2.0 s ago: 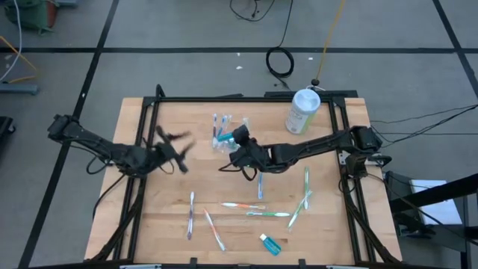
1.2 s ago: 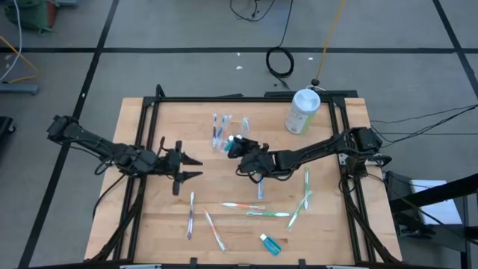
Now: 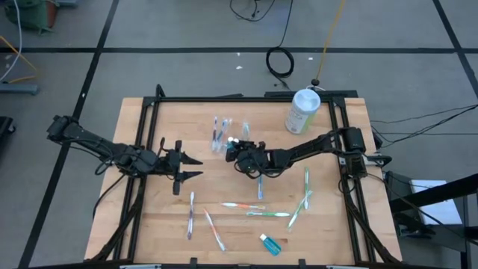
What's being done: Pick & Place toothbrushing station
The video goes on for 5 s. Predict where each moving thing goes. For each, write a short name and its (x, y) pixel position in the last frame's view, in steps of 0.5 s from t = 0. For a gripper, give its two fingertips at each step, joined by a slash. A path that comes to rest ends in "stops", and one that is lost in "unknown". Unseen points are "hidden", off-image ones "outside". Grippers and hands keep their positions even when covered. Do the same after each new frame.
green and white toothbrush: (306, 188) (306, 188) (306, 188) (306, 188) (306, 188) (306, 188) (306, 188) (305, 189) (302, 189) (296, 184) (282, 169)
robot's right gripper: (236, 141)/(232, 142) (235, 144)/(229, 144) (233, 142)/(230, 139) (253, 149)/(254, 142) (277, 178)/(280, 172) (297, 187)/(303, 182) (305, 199)/(312, 197) (302, 202)/(308, 200) (305, 201)/(308, 200) (299, 198)/(299, 198) (288, 181)/(288, 181)

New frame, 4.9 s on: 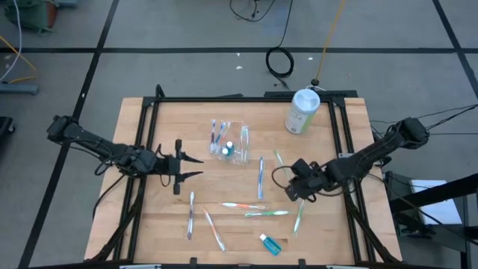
green and white toothbrush: (285, 169) (270, 169) (256, 169) (248, 169) (249, 170) (247, 170) (245, 168) (243, 167) (241, 164) (238, 161) (235, 160)
robot's left gripper: (204, 163)/(204, 172) (224, 164)/(224, 171) (246, 173)/(244, 180) (257, 174)/(253, 181) (255, 172)/(254, 175) (254, 173)/(253, 174) (253, 171)/(252, 172) (251, 170)/(251, 170) (250, 165)/(250, 165) stops
robot's right gripper: (290, 182)/(290, 181) (264, 180)/(265, 180) (253, 181)/(253, 181) (251, 184)/(252, 184) (251, 181)/(251, 181) (251, 178)/(251, 178) (250, 175)/(251, 174) (250, 175)/(251, 173) (251, 170)/(252, 168) (250, 169)/(252, 167) (251, 175)/(253, 172)

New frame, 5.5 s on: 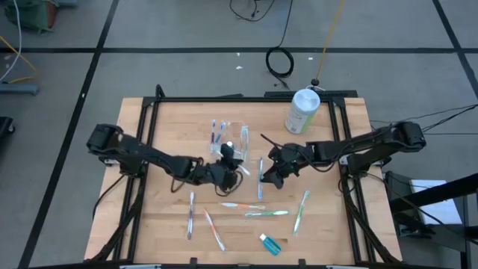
green and white toothbrush: (232, 159) (221, 145) (225, 141) (234, 142) (241, 143) stops
robot's left gripper: (242, 161)/(242, 161) (231, 132)/(231, 133) (224, 140)/(224, 141) (251, 148)/(251, 148) (254, 148)/(254, 149) (248, 141)/(249, 144) (243, 138)/(245, 142) (239, 136)/(244, 145) (230, 135)/(235, 145) (223, 148)/(224, 158) (209, 168)/(207, 177)
robot's right gripper: (261, 181)/(263, 177) (262, 174)/(263, 166) (259, 161)/(262, 154) (259, 161)/(262, 154) (259, 161)/(262, 154) (259, 161)/(262, 154) (259, 161)/(262, 154) (259, 161)/(262, 154) (257, 153)/(260, 145) (257, 151)/(260, 143) (262, 173)/(263, 165)

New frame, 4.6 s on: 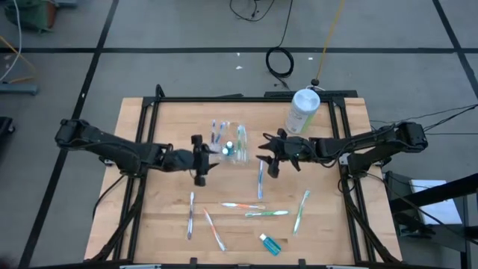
purple and white toothbrush: (190, 216) (190, 216) (190, 216) (190, 216) (190, 216) (192, 218) (192, 220) (192, 216) (191, 206) (192, 192) (203, 165)
robot's left gripper: (219, 153)/(219, 162) (208, 173)/(206, 182) (199, 186)/(195, 194) (191, 198)/(187, 206) (188, 191)/(191, 198) (188, 195)/(193, 200) (190, 203)/(195, 208) (192, 205)/(197, 209) (194, 203)/(195, 204) (200, 186)/(200, 186) (204, 141)/(204, 142)
robot's right gripper: (256, 155)/(258, 148) (263, 175)/(264, 168) (255, 171)/(255, 163) (256, 172)/(256, 164) (256, 172)/(256, 164) (254, 170)/(253, 161) stops

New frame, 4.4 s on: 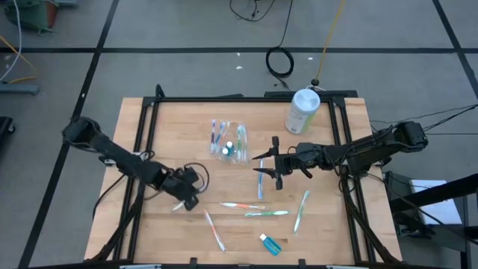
purple and white toothbrush: (190, 197) (201, 170) (212, 144) (216, 134) stops
robot's left gripper: (198, 192)/(199, 192) (203, 146)/(203, 146) (217, 129)/(217, 129) (221, 130)/(222, 131) (217, 133)/(218, 134) (215, 134)/(216, 136) (214, 136)/(219, 143) (212, 139)/(218, 148) (213, 143)/(217, 153) (215, 172)/(214, 182) (211, 177)/(210, 187)
robot's right gripper: (253, 168)/(252, 159) (253, 168)/(253, 159) (253, 168)/(253, 159) (253, 168)/(253, 159) (253, 168)/(253, 159) (253, 168)/(253, 159) (253, 169)/(253, 160) (254, 169)/(253, 160) (259, 182)/(257, 173) (264, 192)/(260, 185) (263, 188)/(257, 180)

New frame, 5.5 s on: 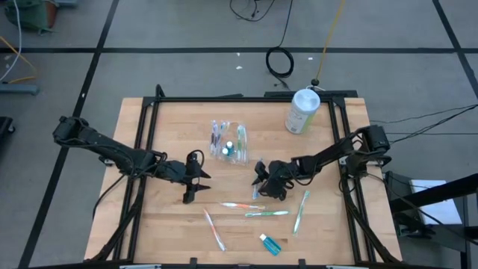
blue and white toothbrush: (258, 179) (253, 169) (248, 159) (243, 150) (240, 147) (237, 144) (239, 144) (244, 146) stops
robot's left gripper: (211, 178)/(210, 187) (210, 178)/(210, 187) (210, 178)/(210, 187) (210, 178)/(210, 187) (210, 178)/(210, 187) (210, 178)/(210, 187) (210, 178)/(210, 187) (210, 178)/(210, 187) (210, 178)/(210, 187) (213, 185)/(212, 195) (219, 215)/(215, 226)
robot's right gripper: (260, 191)/(255, 185) (257, 188)/(257, 188) (246, 179)/(246, 179) (244, 148)/(244, 147) (243, 141)/(243, 141) (237, 142)/(237, 142) (237, 143)/(237, 143) (244, 145)/(244, 145) (247, 148)/(247, 146) (247, 153)/(249, 146) (248, 164)/(250, 157)

